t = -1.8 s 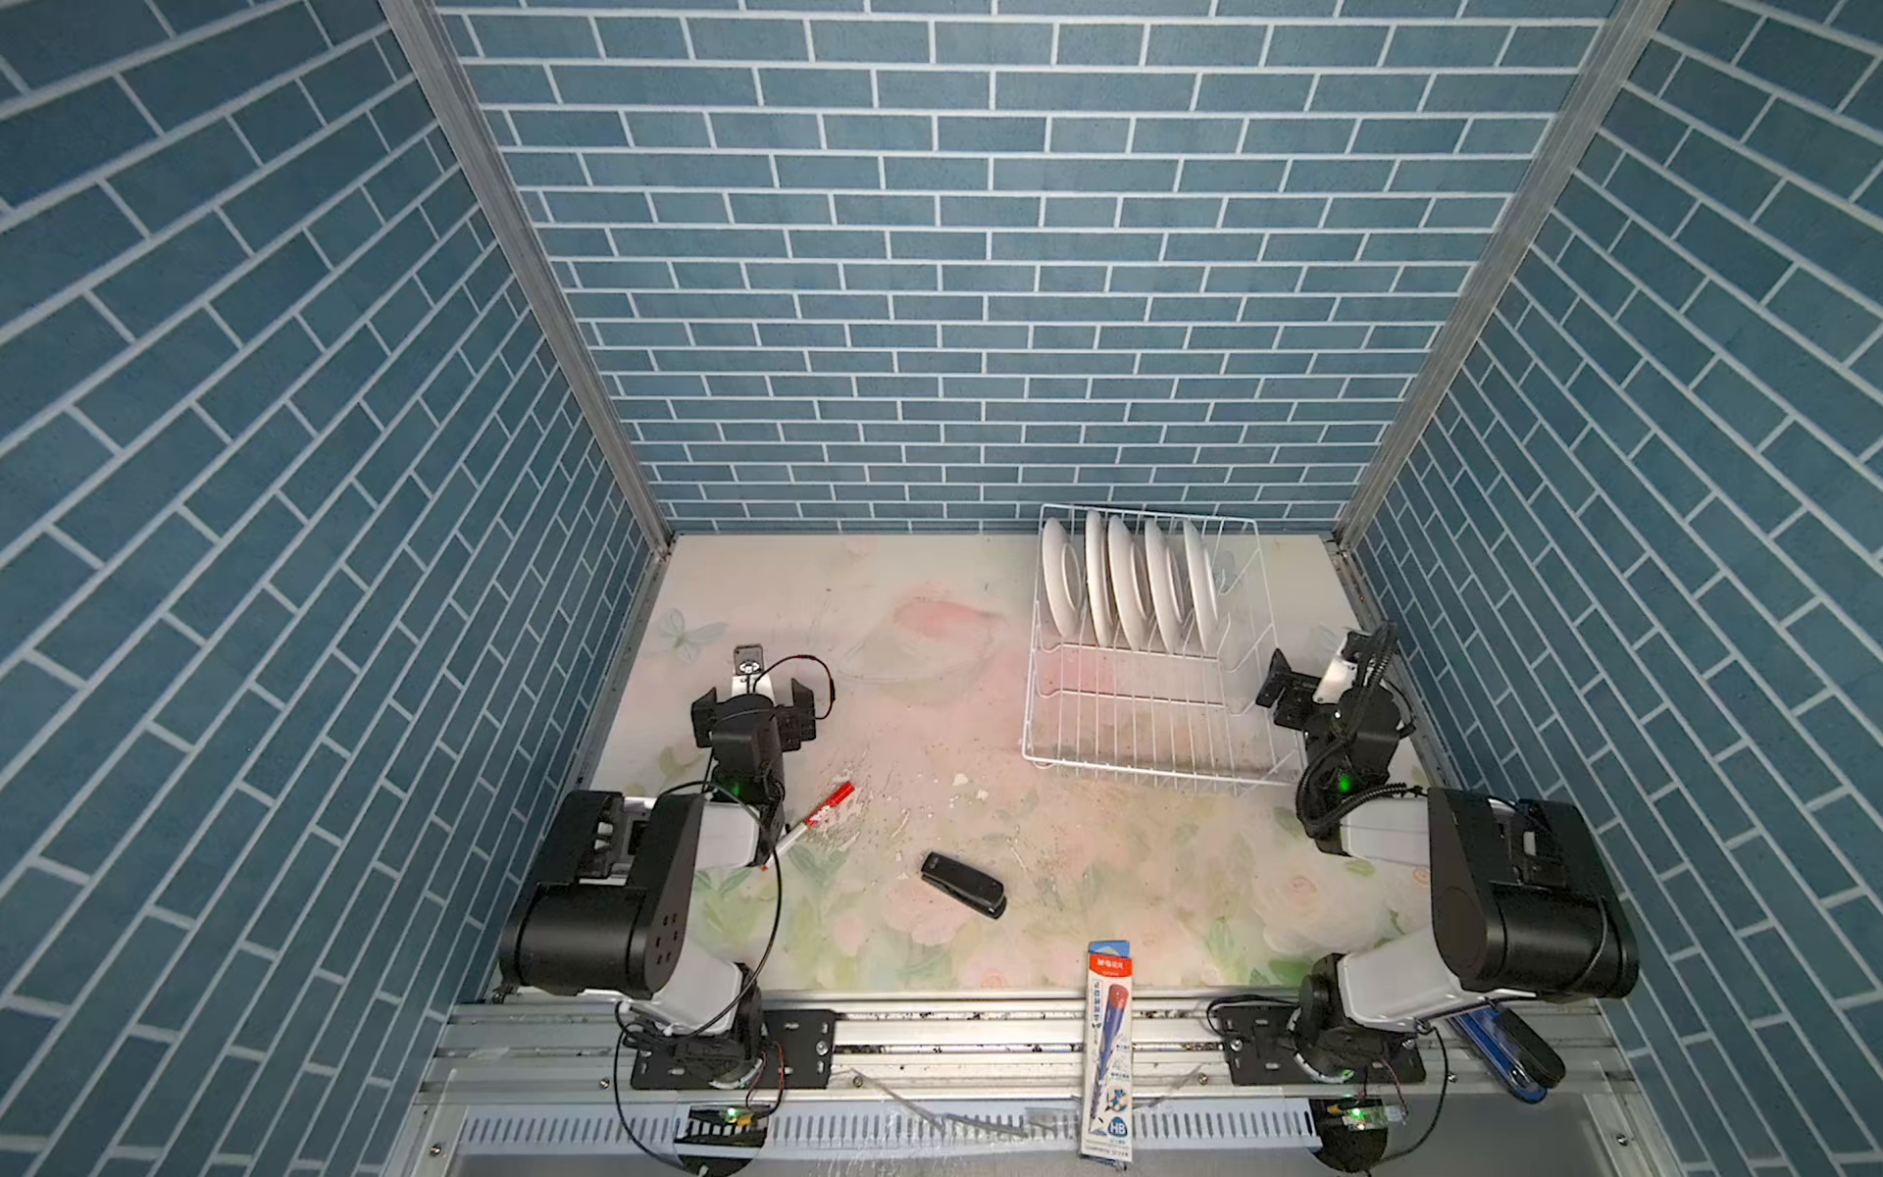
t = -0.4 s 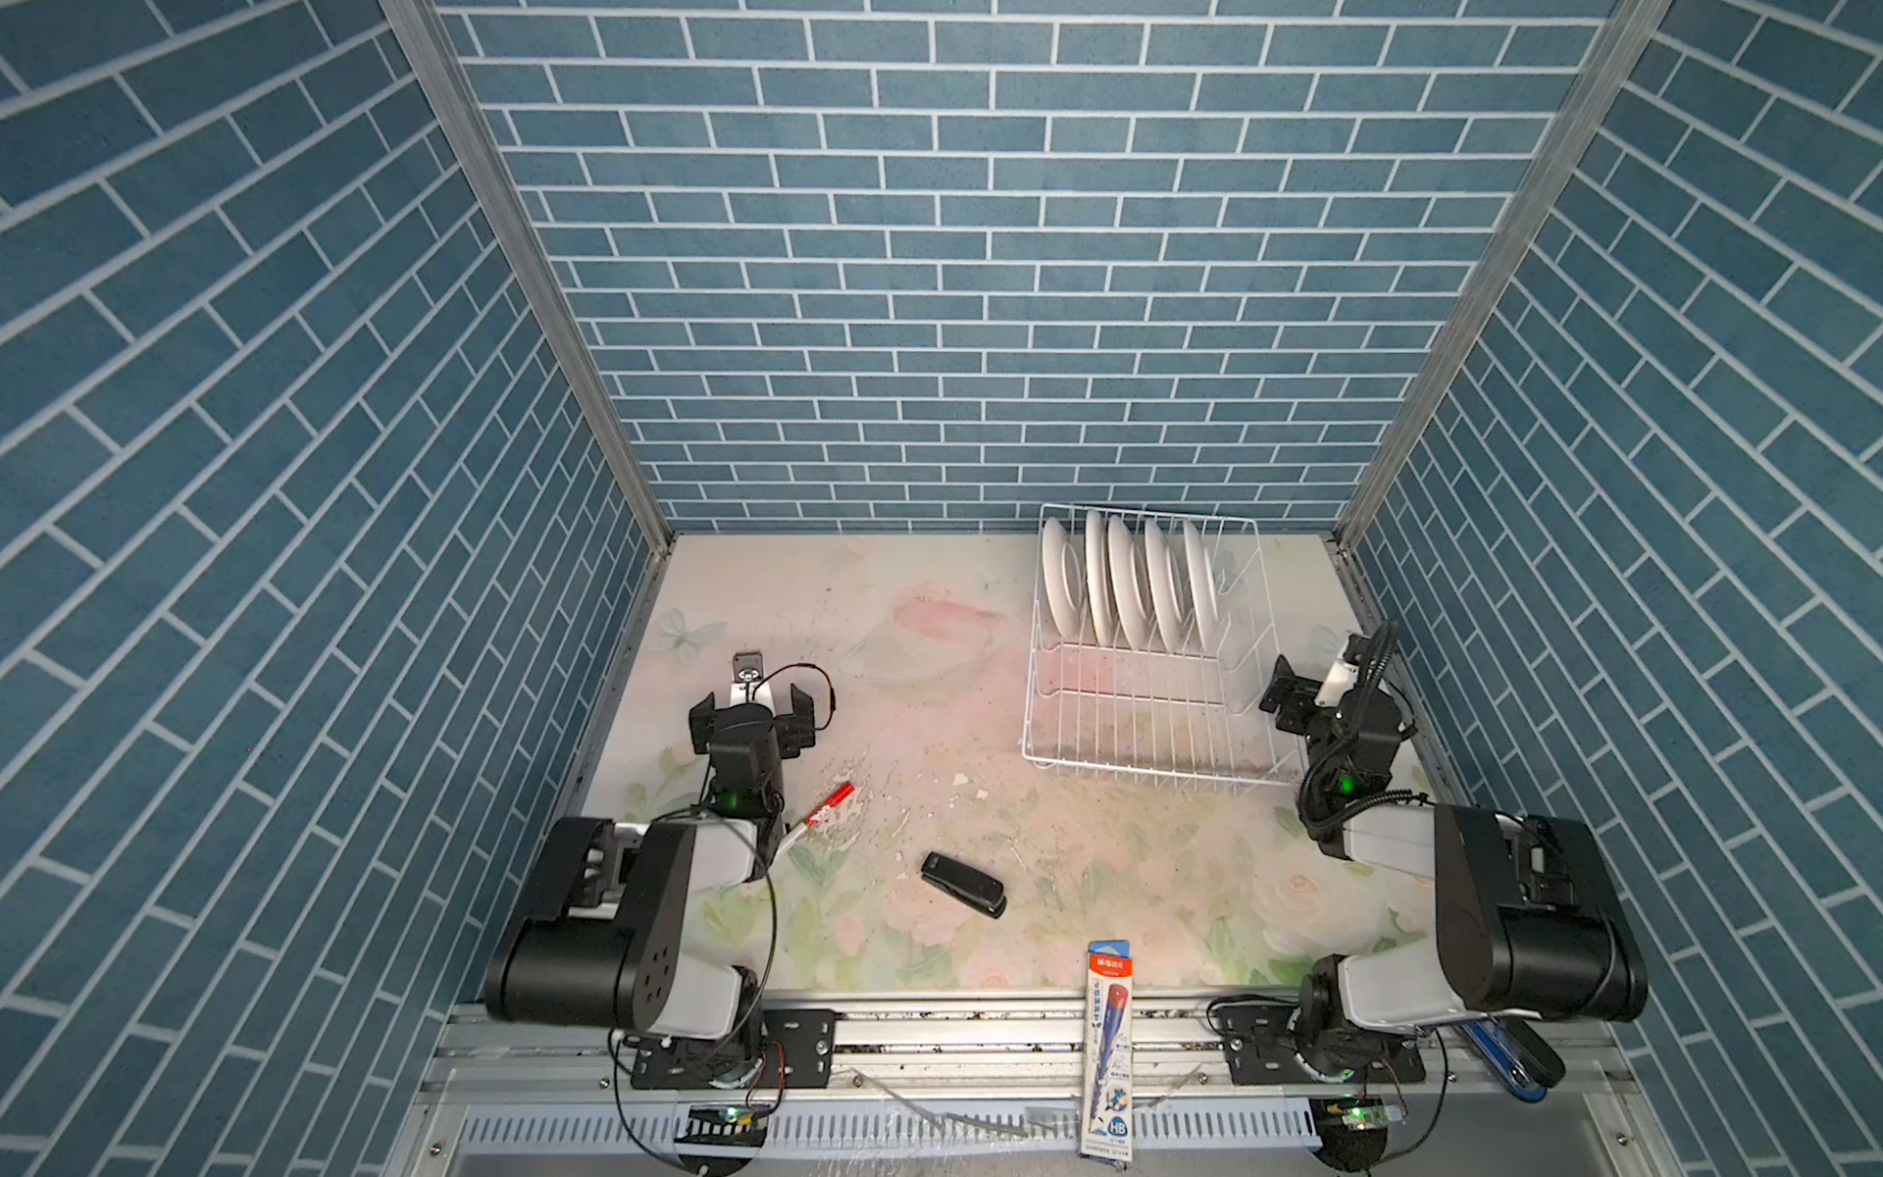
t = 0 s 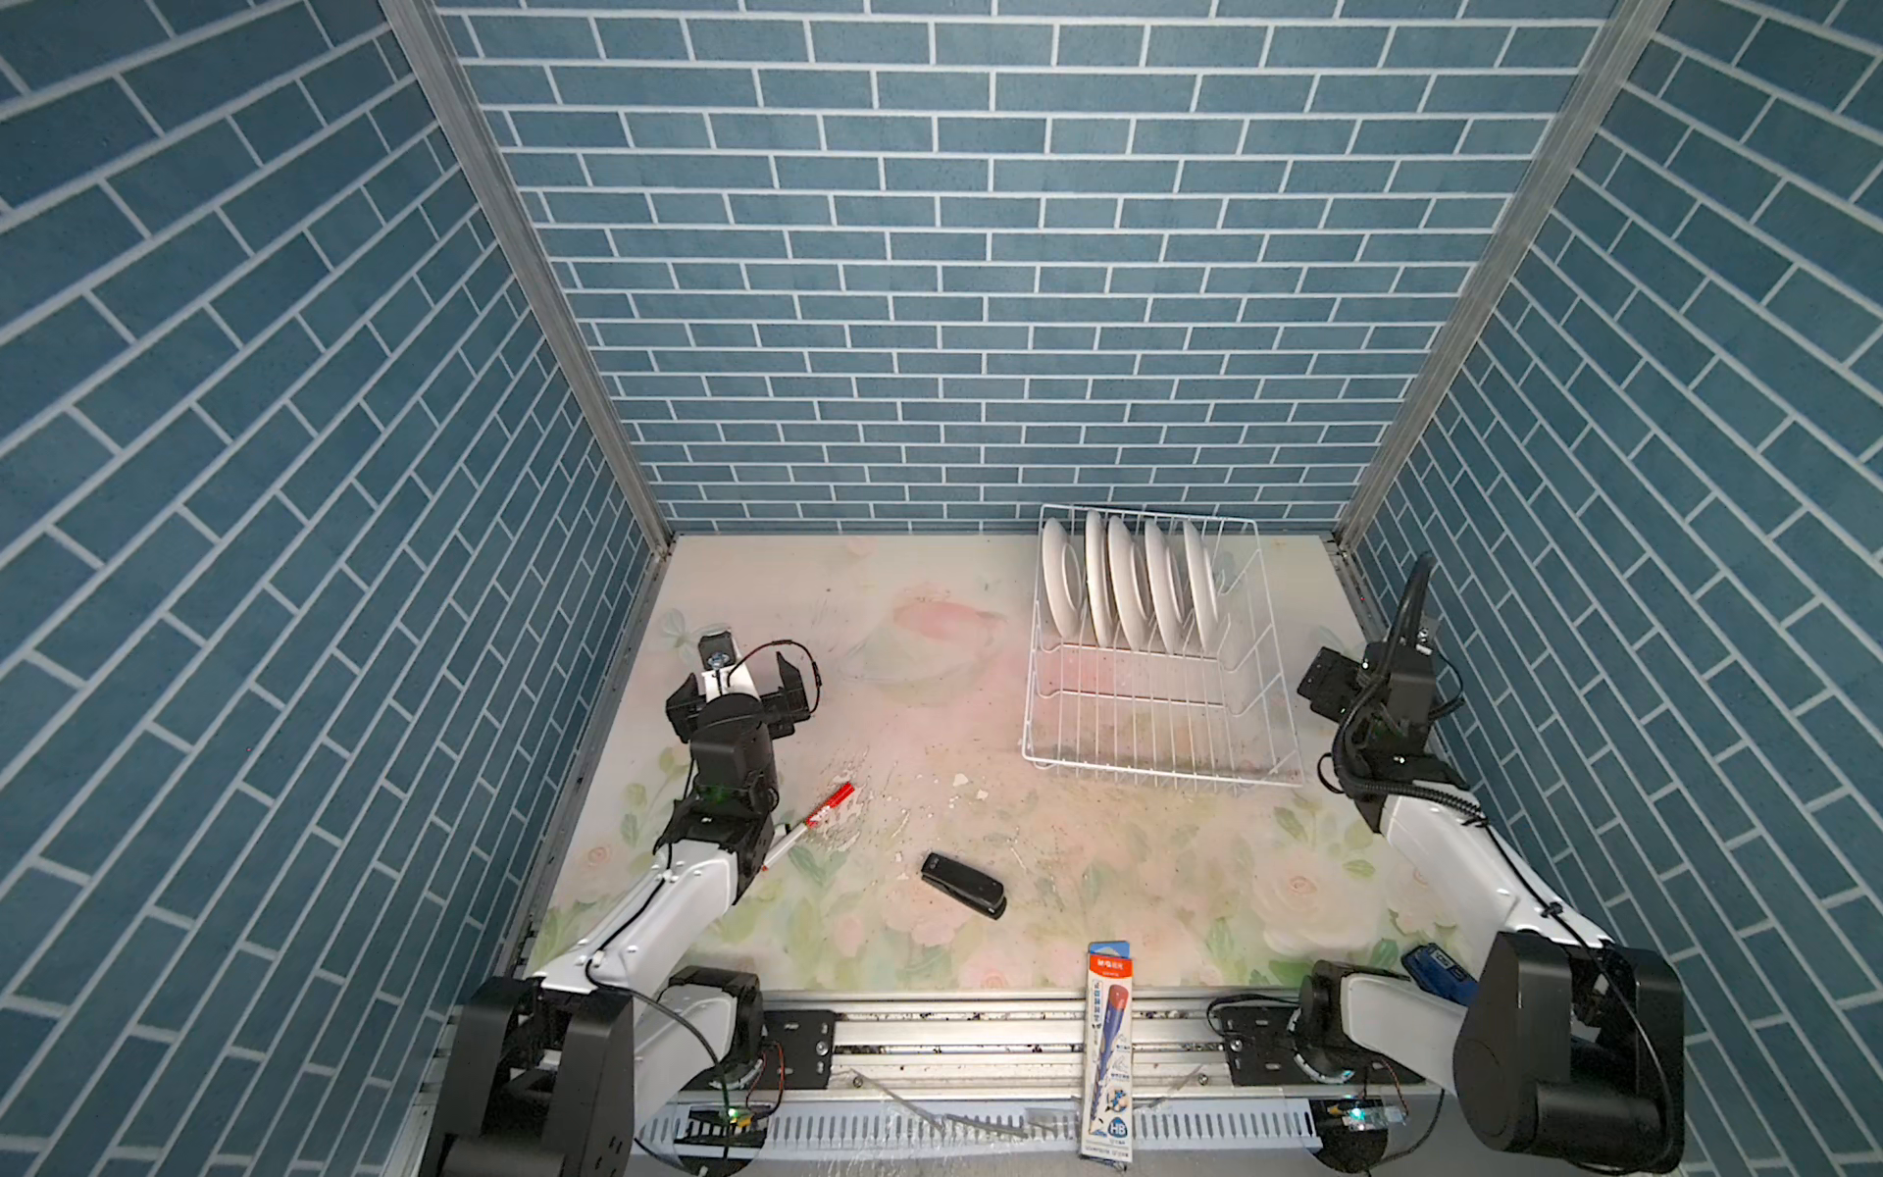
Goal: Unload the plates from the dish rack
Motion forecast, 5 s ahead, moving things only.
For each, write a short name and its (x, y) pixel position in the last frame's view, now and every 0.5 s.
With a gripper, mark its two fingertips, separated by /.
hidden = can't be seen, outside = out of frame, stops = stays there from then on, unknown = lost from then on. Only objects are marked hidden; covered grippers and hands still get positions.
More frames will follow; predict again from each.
robot's left gripper: (700, 675)/(779, 657) (787, 697)/(861, 685) (825, 719)/(895, 706) (836, 724)/(905, 712) stops
robot's right gripper: (1327, 656)/(1399, 689) (1258, 640)/(1336, 659) (1157, 616)/(1236, 622) (1064, 585)/(1128, 578) (1046, 585)/(1090, 571) (1055, 565)/(1090, 554) (1067, 554)/(1099, 545) (1080, 558)/(1103, 552) stops

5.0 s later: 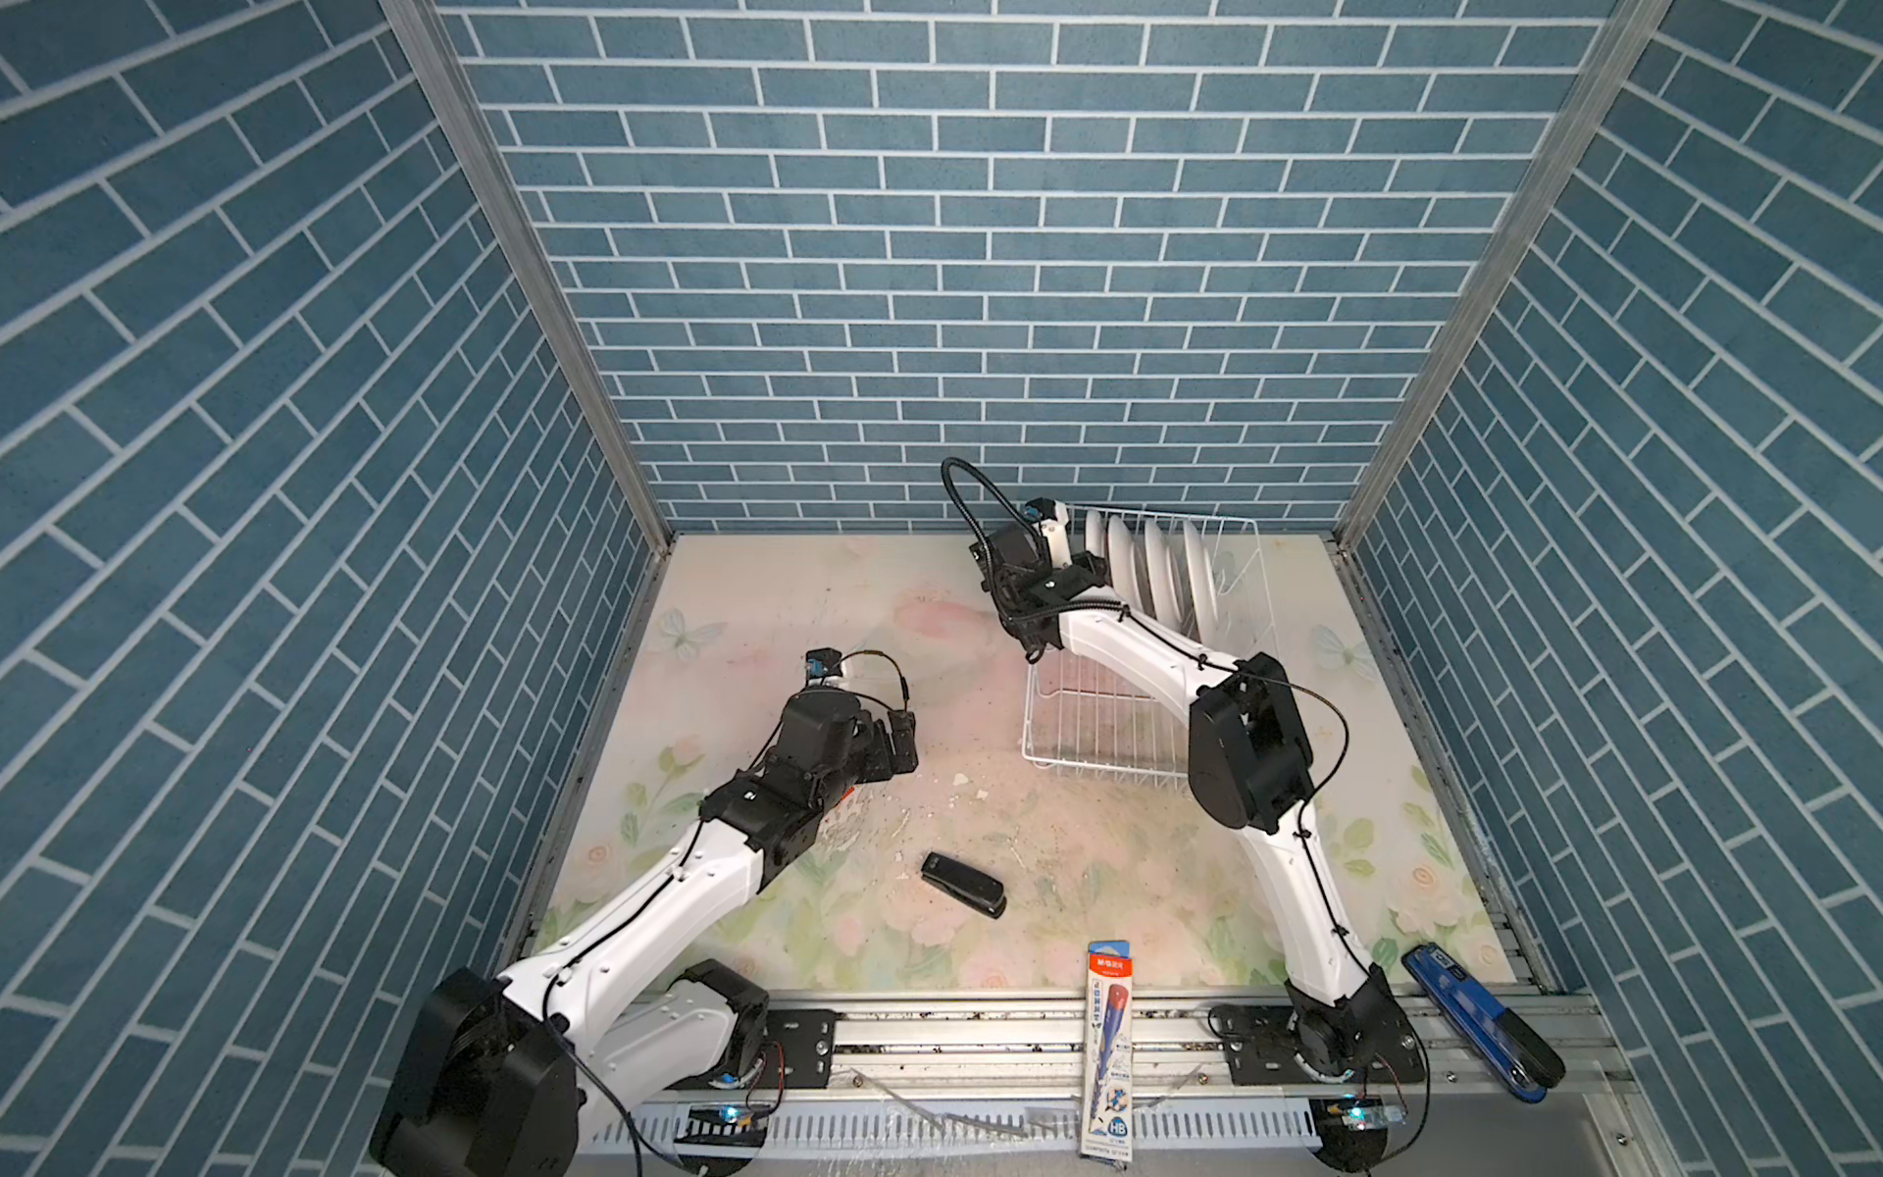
robot's right gripper: (1092, 564)/(1103, 561) (1095, 563)/(1103, 561) (1094, 564)/(1102, 562) (1094, 561)/(1101, 560) (1094, 560)/(1100, 559) (1091, 558)/(1097, 556) (1090, 545)/(1094, 543) (1087, 542)/(1091, 540) (1085, 540)/(1089, 538) stops

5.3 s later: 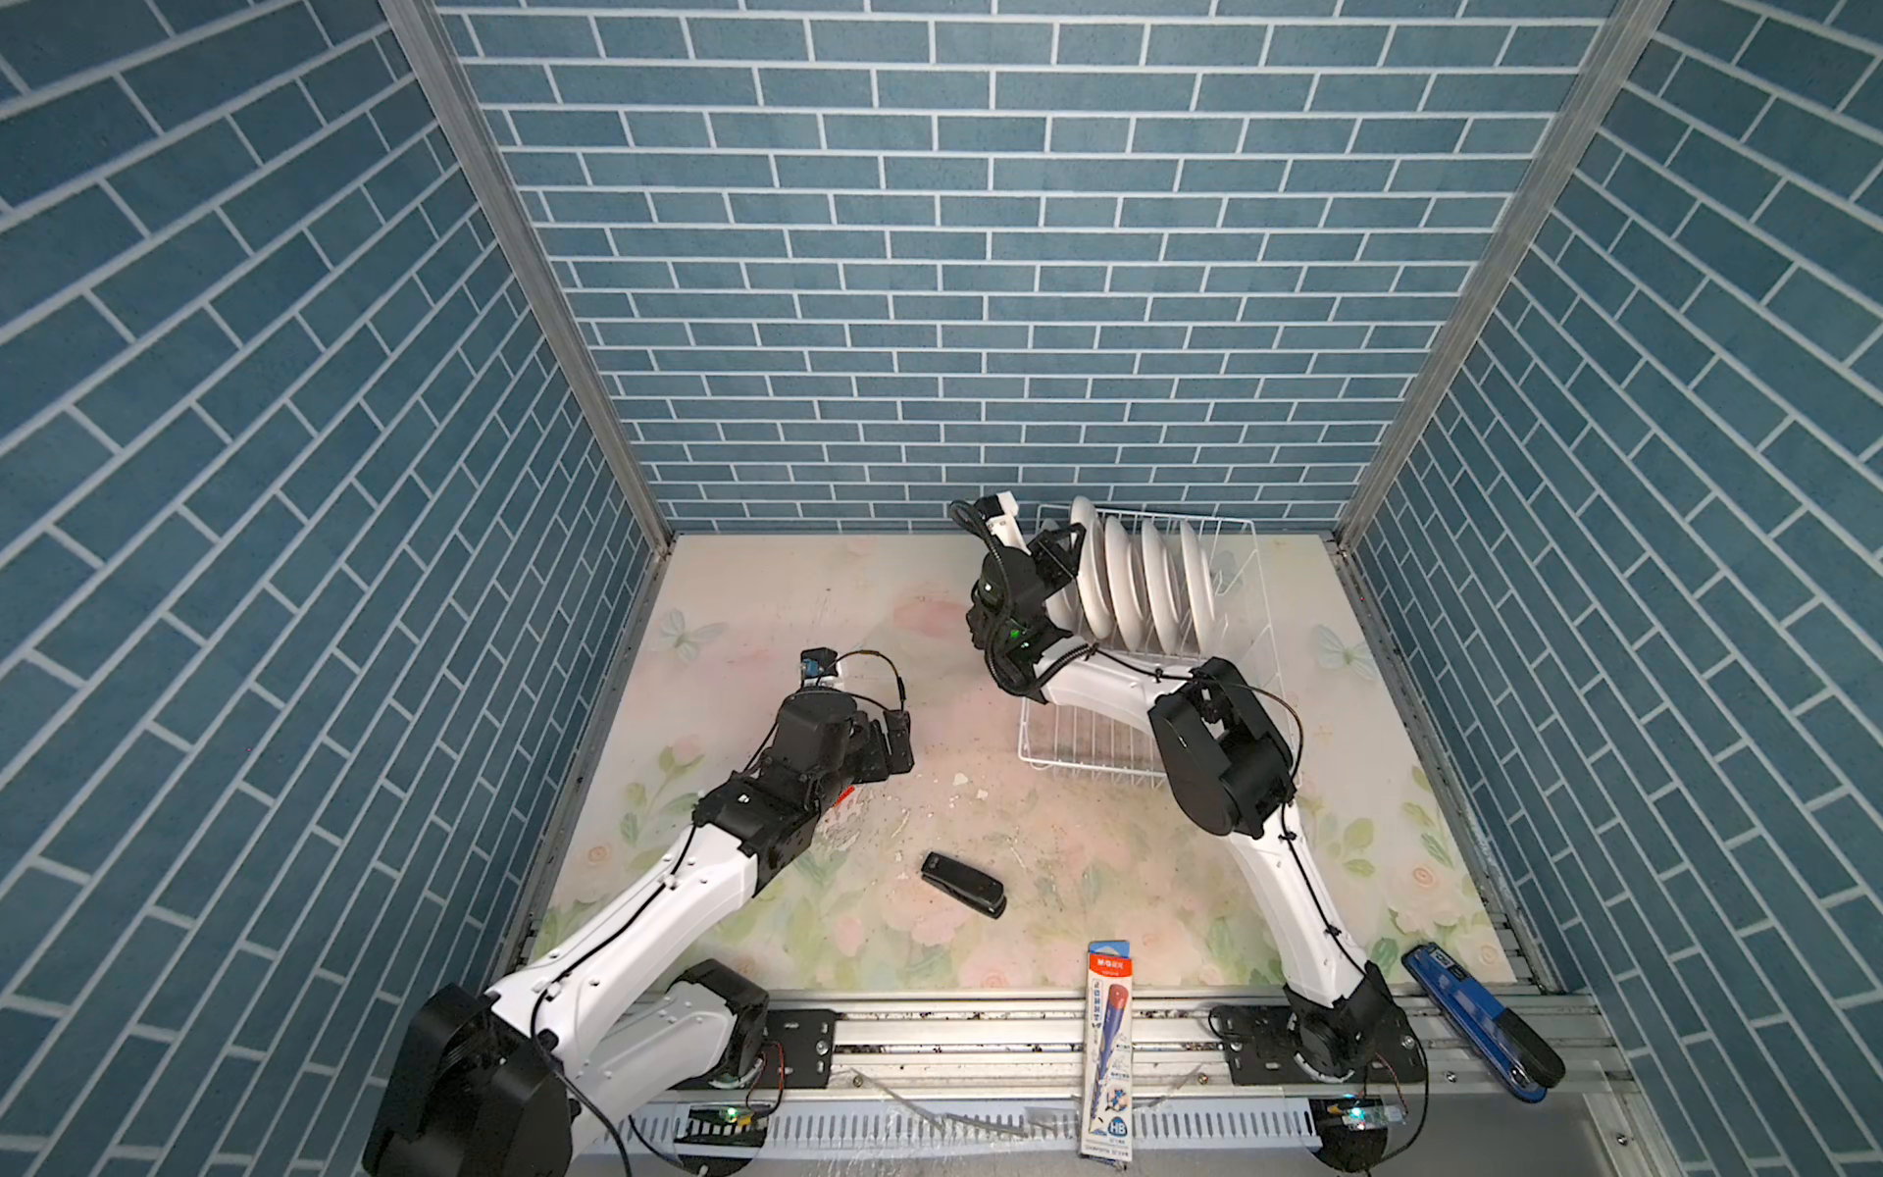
white plate with dark radial stripes: (1092, 568) (1090, 561) (1087, 555) (1078, 548) (1058, 536) (1050, 511) (1042, 502) (1036, 566) (1032, 665) (1018, 669) (1006, 666)
robot's left gripper: (837, 727)/(908, 719) (835, 725)/(907, 716) (835, 726)/(907, 717) (835, 726)/(907, 717) (833, 729)/(905, 720) (827, 727)/(900, 717) (821, 724)/(894, 715) (834, 730)/(901, 719) (870, 726)/(923, 708) (900, 712)/(946, 690) (919, 687)/(943, 669)
robot's right gripper: (1072, 529)/(1076, 526) (1070, 522)/(1074, 520) (1065, 513)/(1069, 510) (1057, 509)/(1060, 506) (1041, 501)/(1044, 499) (1031, 477)/(1035, 474) (1085, 441)/(1092, 438) (1094, 561)/(1101, 559) (1113, 625)/(1119, 625) (1095, 642)/(1099, 644) (1087, 644)/(1091, 646)

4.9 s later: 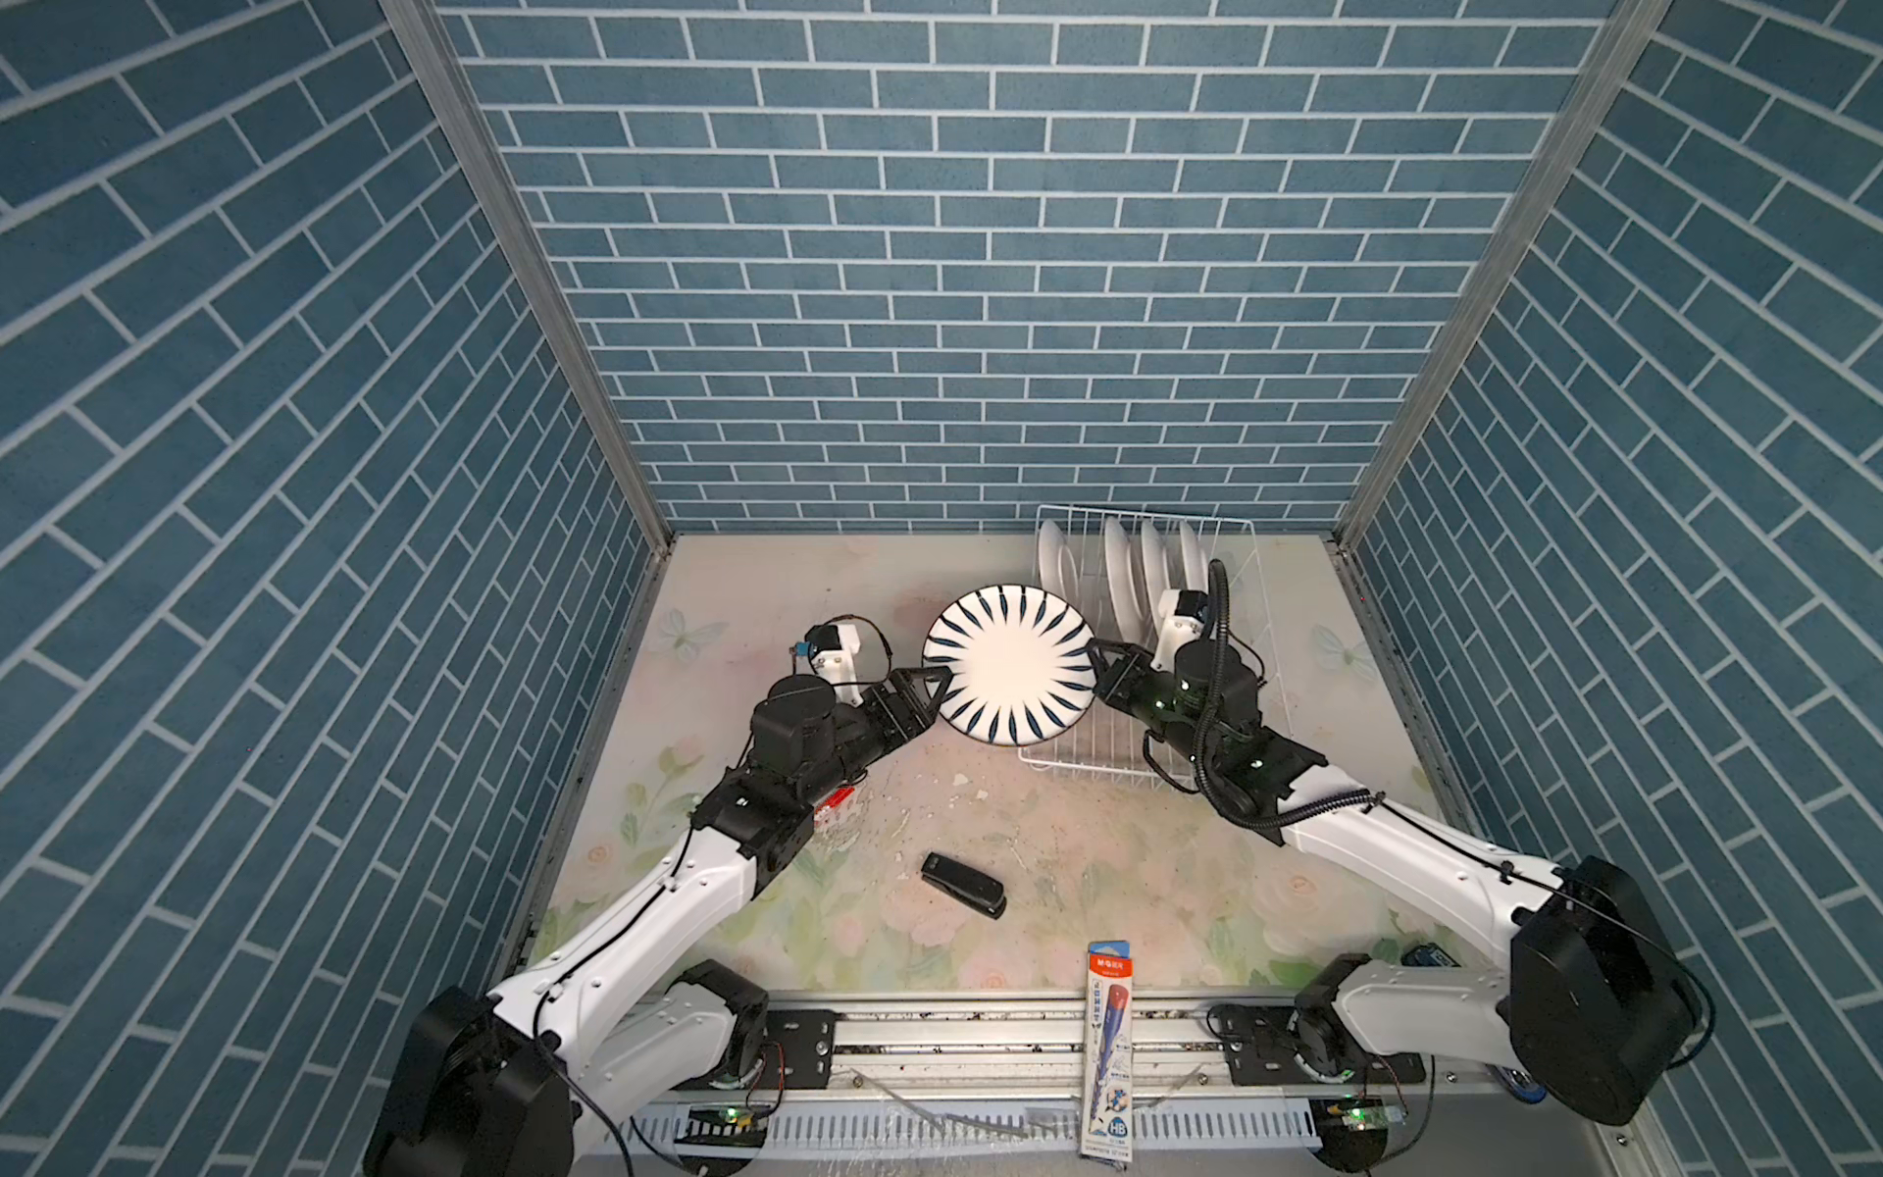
white plate with dark radial stripes: (1009, 665) (994, 668) (983, 671) (953, 665) (890, 667) (818, 661) (787, 654) (769, 645) (752, 638) stops
robot's left gripper: (919, 693)/(949, 672) (918, 680)/(934, 665) (914, 674)/(918, 670) (884, 668)/(887, 665) (823, 679)/(826, 674) (751, 678)/(754, 672) (726, 673)/(729, 667) (714, 664)/(717, 658) (698, 658)/(700, 652) stops
robot's right gripper: (1089, 642)/(1093, 645) (1073, 644)/(1077, 646) (1058, 648)/(1062, 649) (1040, 615)/(1054, 624) (1028, 595)/(1051, 612) (1022, 596)/(1068, 624) (992, 610)/(1039, 635) (965, 608)/(1014, 632) (963, 622)/(1015, 643) stops

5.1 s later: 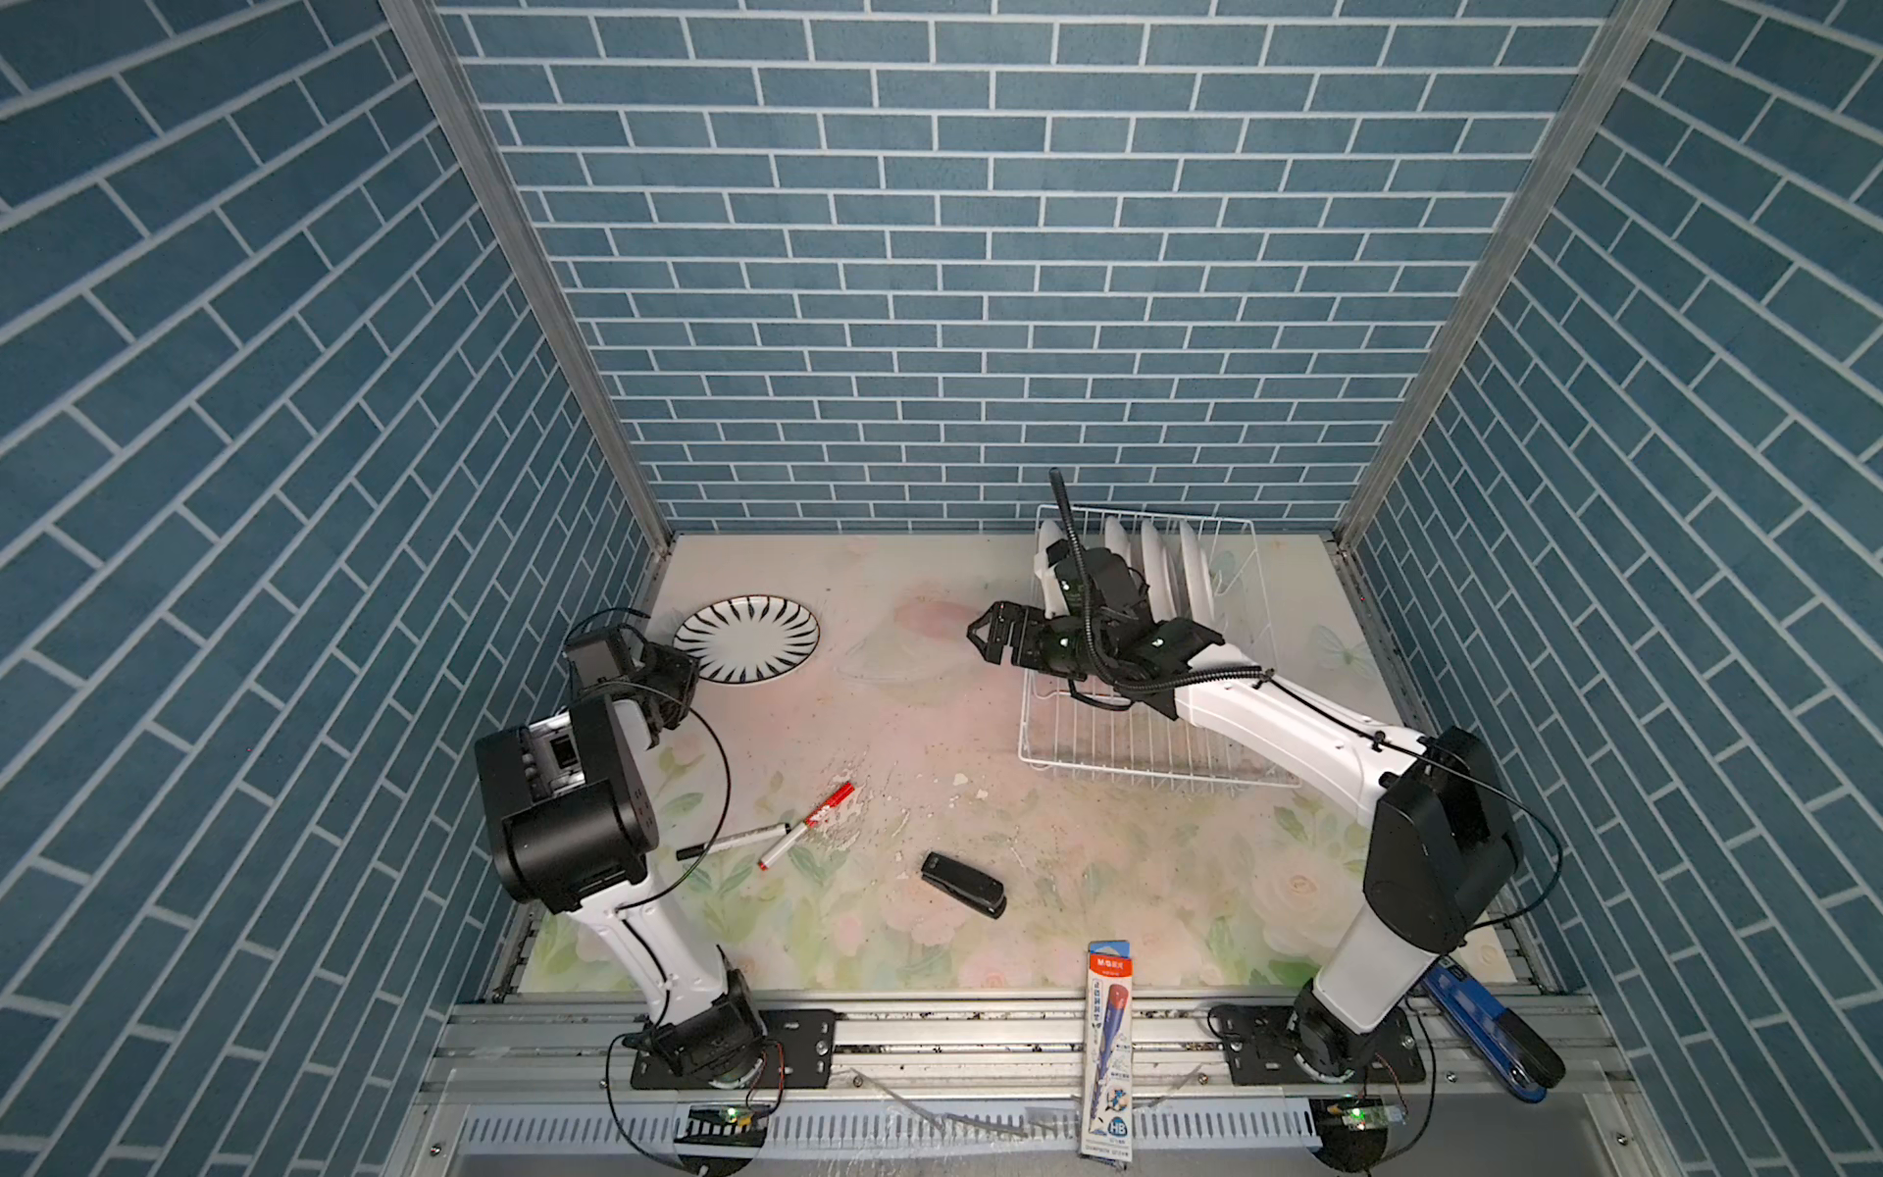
robot's left gripper: (693, 664)/(695, 658) (692, 668)/(694, 657) (691, 670)/(694, 650) (691, 682)/(697, 650) (690, 694)/(698, 652) (685, 705)/(697, 657) (670, 699)/(688, 650) (671, 695)/(695, 646) (737, 674)/(773, 636) (835, 724)/(879, 699) (841, 749)/(885, 726)
robot's right gripper: (968, 633)/(1028, 646) (968, 633)/(1028, 646) (968, 633)/(1028, 646) (970, 635)/(1030, 648) (975, 640)/(1035, 653) (986, 646)/(1048, 659) (1005, 650)/(1069, 663) (1043, 672)/(1110, 686) (1083, 692)/(1158, 705) (1117, 674)/(1198, 678) (1098, 641)/(1170, 631)

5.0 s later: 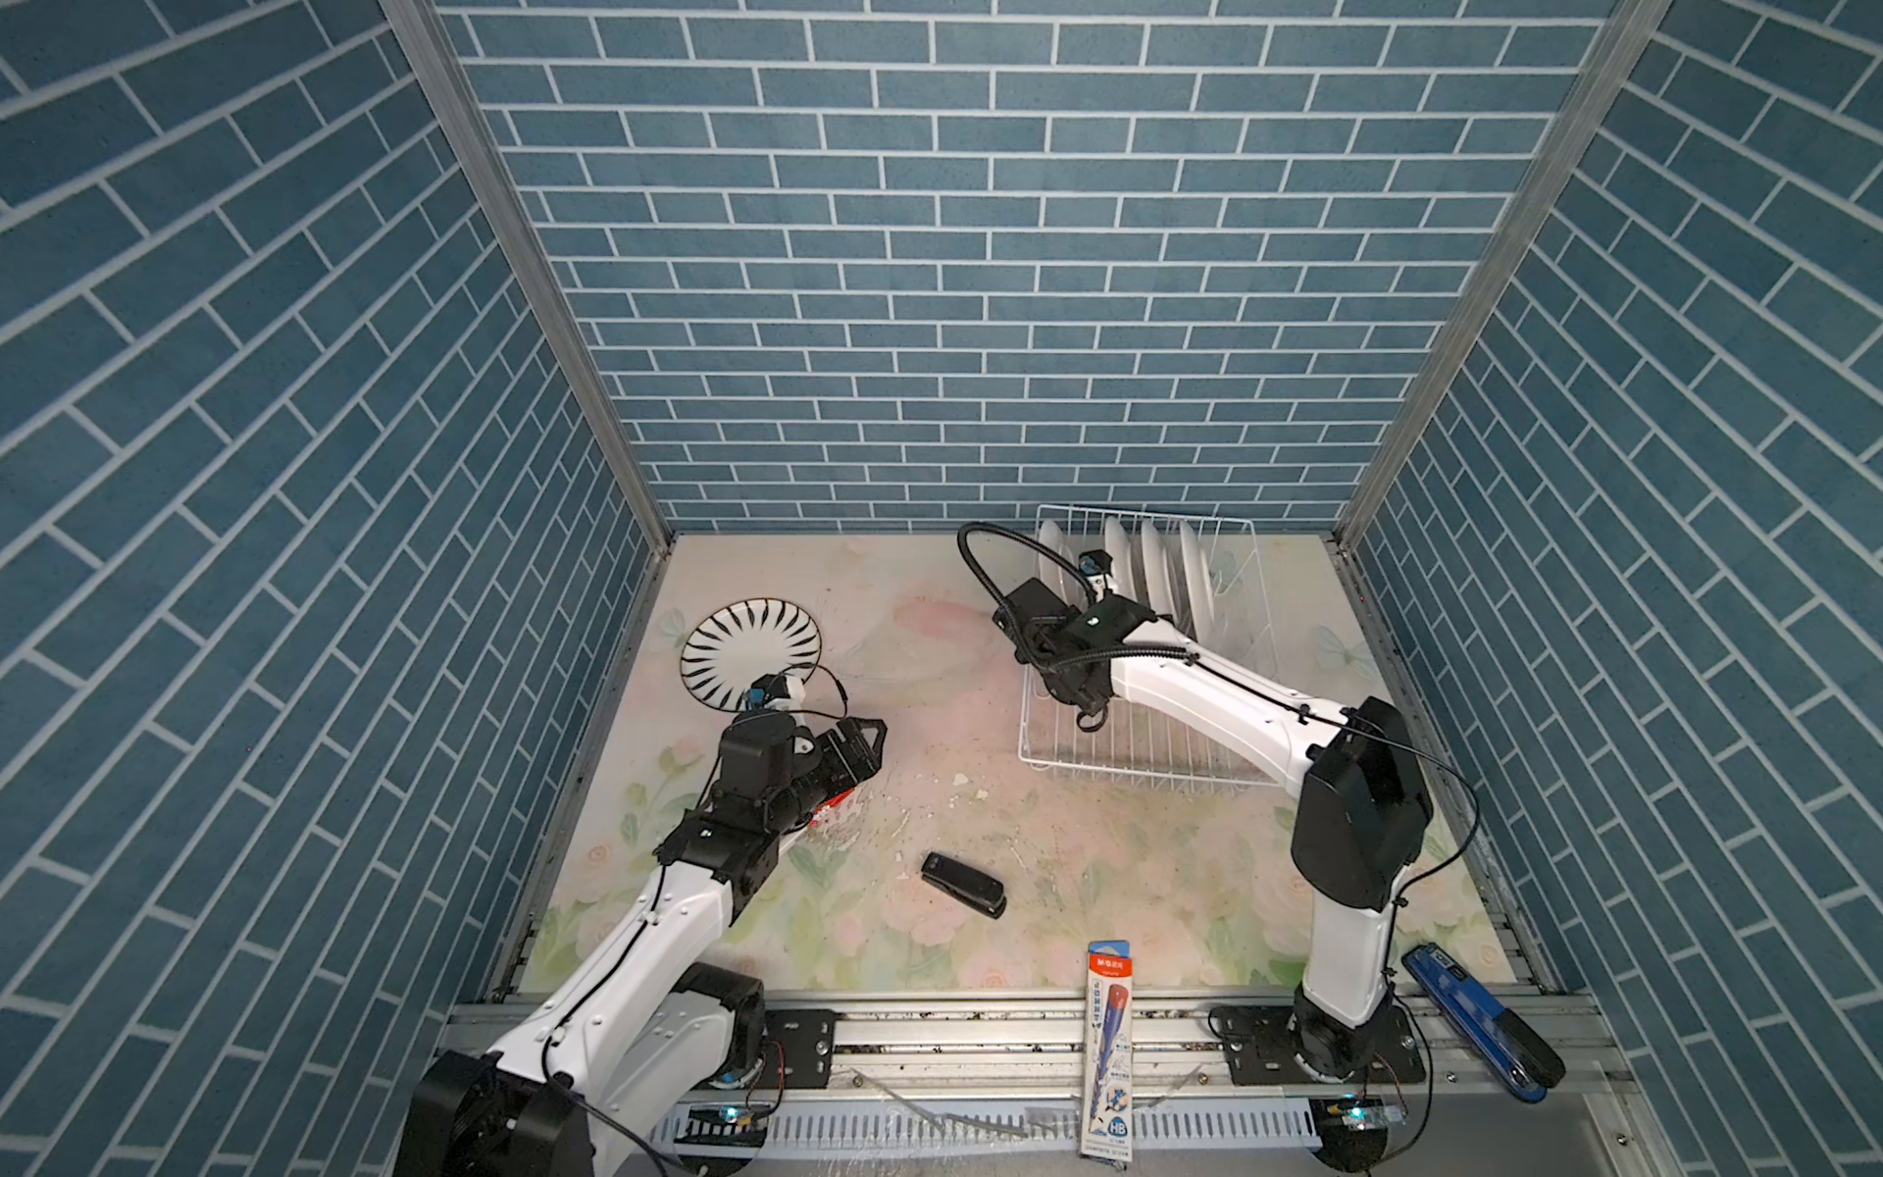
robot's right gripper: (1099, 642)/(1171, 633) (1108, 611)/(1170, 601) (1090, 601)/(1139, 590) (1088, 595)/(1130, 584) (1091, 592)/(1129, 580) (1099, 582)/(1135, 572) (1102, 583)/(1134, 572) (1112, 580)/(1136, 572) stops

